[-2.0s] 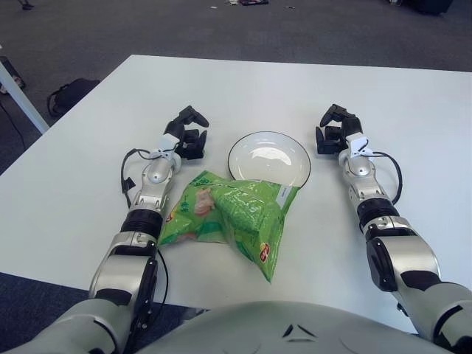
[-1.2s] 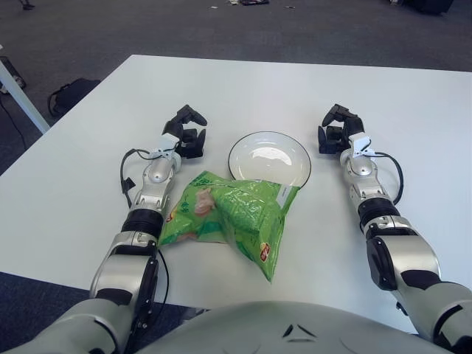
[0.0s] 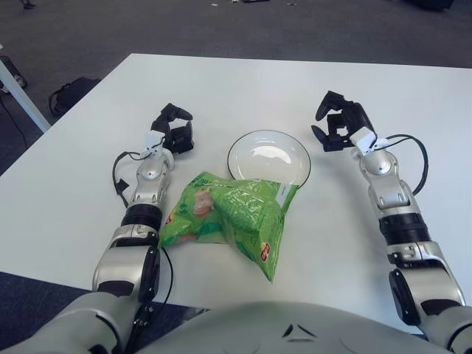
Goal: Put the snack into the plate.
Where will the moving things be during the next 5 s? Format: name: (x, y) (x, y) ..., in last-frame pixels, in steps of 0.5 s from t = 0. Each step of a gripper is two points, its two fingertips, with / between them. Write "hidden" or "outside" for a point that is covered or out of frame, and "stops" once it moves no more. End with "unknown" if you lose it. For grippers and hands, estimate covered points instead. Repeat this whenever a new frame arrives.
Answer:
left gripper: (190, 122)/(192, 118) (171, 121)/(174, 117) (153, 122)/(156, 118) (137, 123)/(140, 120) (135, 126)/(139, 123) (143, 126)/(146, 123) (145, 125)/(149, 121) (148, 125)/(151, 122) stops
right gripper: (312, 126)/(317, 119) (296, 126)/(302, 114) (292, 137)/(294, 119) (288, 148)/(288, 126) (289, 161)/(273, 123) (285, 174)/(253, 123) (285, 188)/(237, 137) (295, 193)/(234, 151) (307, 196)/(234, 165) (315, 197)/(239, 174) (318, 197)/(243, 179)

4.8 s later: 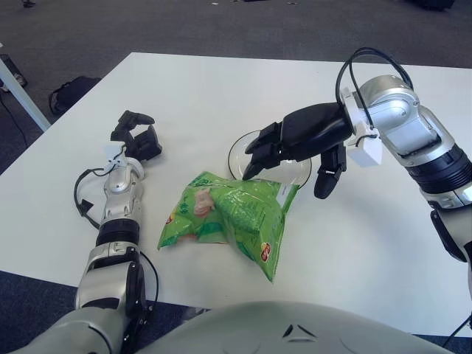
green snack bag: (232, 217) (232, 217) (232, 217) (232, 217) (232, 217) (232, 217) (232, 217) (232, 217) (235, 217) (234, 217) (221, 212)
left gripper: (151, 125)/(154, 122) (152, 126)/(155, 122) (153, 126)/(156, 122) (155, 124)/(159, 120) (155, 124)/(158, 121) (156, 124)/(158, 121) (160, 125)/(162, 122) (161, 125)/(164, 122) stops
right gripper: (319, 197)/(243, 178) (317, 198)/(242, 179) (313, 206)/(228, 187) (296, 203)/(209, 169) (295, 205)/(208, 175) (297, 206)/(209, 181) (314, 204)/(223, 189) (325, 203)/(236, 196) (329, 202)/(241, 198) (327, 202)/(242, 199) (306, 203)/(229, 198)

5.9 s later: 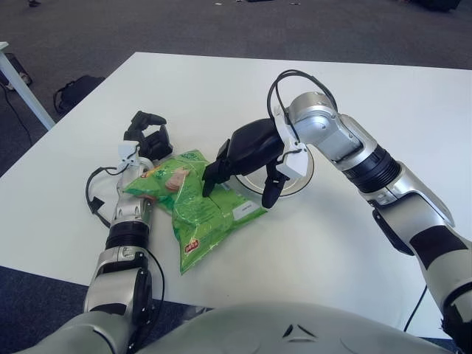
green snack bag: (196, 204) (193, 200) (190, 197) (187, 193) (192, 194) (192, 194) (192, 194) (193, 194) (195, 194) (194, 193) (191, 190)
left gripper: (163, 125)/(166, 122) (148, 123)/(149, 119) (132, 121)/(133, 116) (117, 119)/(116, 114) (136, 117)/(131, 108) (130, 117)/(127, 110) (126, 120)/(126, 116) (127, 121)/(128, 118) (129, 120)/(132, 117) stops
right gripper: (266, 206)/(205, 195) (256, 192)/(204, 179) (246, 178)/(204, 163) (235, 164)/(203, 148) (236, 153)/(206, 134) (234, 150)/(191, 123) (235, 157)/(182, 127) (247, 174)/(185, 149) (262, 189)/(194, 173) (268, 195)/(204, 185) (261, 198)/(201, 187)

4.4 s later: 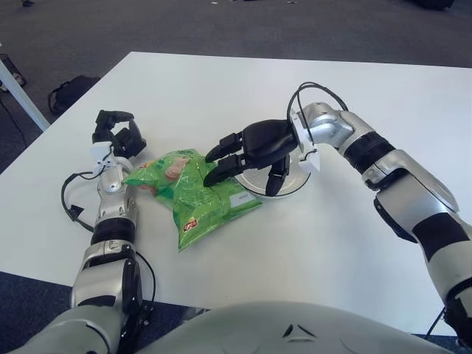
green snack bag: (195, 194) (192, 190) (187, 183) (180, 169) stops
white plate with dark rim: (268, 164) (268, 164) (269, 163) (269, 162) (274, 156) (276, 151) stops
left gripper: (131, 119)/(133, 117) (130, 119)/(132, 115) (127, 117)/(128, 112) (123, 115)/(122, 107) (130, 117)/(125, 103) (134, 123)/(128, 105) (118, 124)/(106, 108) (83, 119)/(57, 105) (58, 104)/(26, 92) (59, 93)/(39, 78) (80, 93)/(67, 78)
right gripper: (270, 195)/(205, 184) (262, 197)/(202, 186) (253, 194)/(199, 181) (242, 182)/(195, 164) (240, 172)/(200, 151) (236, 163)/(205, 141) (232, 158)/(208, 137) (230, 157)/(208, 138) (230, 156)/(207, 138) (228, 154)/(200, 133) (223, 150)/(186, 123)

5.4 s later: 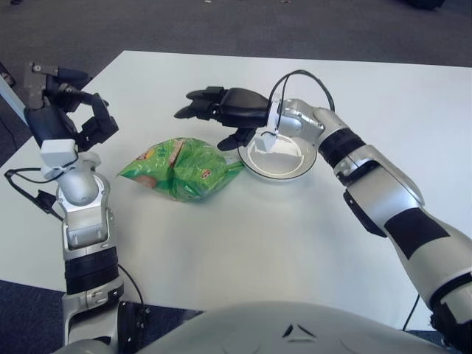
green snack bag: (183, 168) (183, 168) (183, 168) (183, 169) (184, 166) (188, 152) (192, 137) (196, 128) (196, 129) (193, 133) (192, 133)
left gripper: (96, 94)/(90, 77) (106, 90)/(105, 76) (116, 86)/(119, 74) (126, 79)/(130, 68) (138, 79)/(142, 69) (148, 81)/(150, 67) (157, 84)/(158, 67) (162, 91)/(165, 74) (171, 103)/(170, 85) (172, 110)/(172, 85) (158, 108)/(167, 69)
right gripper: (218, 148)/(175, 116) (223, 162)/(173, 139) (227, 175)/(173, 159) (230, 182)/(176, 170) (224, 182)/(176, 168) (219, 171)/(179, 152) (215, 158)/(183, 136) (210, 147)/(185, 124) (214, 146)/(185, 123) (223, 146)/(183, 117) (232, 144)/(187, 107)

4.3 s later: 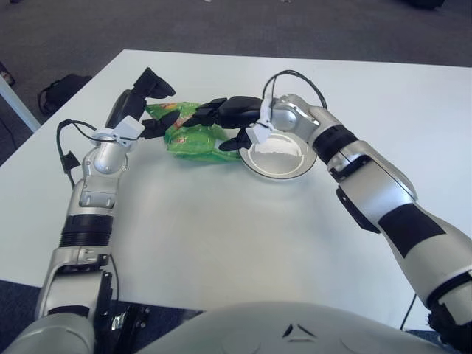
left gripper: (179, 112)/(174, 94) (162, 108)/(170, 72) (153, 108)/(163, 65) (145, 108)/(156, 57) (167, 132)/(190, 67) (173, 141)/(198, 74) (177, 146)/(206, 82) (179, 150)/(212, 89) (176, 162)/(219, 110) (170, 171)/(225, 128) (171, 170)/(228, 134)
right gripper: (219, 148)/(183, 125) (228, 142)/(183, 106) (237, 145)/(192, 109) (246, 148)/(201, 111) (268, 145)/(235, 116) (296, 111)/(289, 97) (327, 107)/(325, 90) (348, 110)/(351, 92) (355, 116)/(362, 95) (354, 117)/(362, 95) (348, 117)/(357, 95)

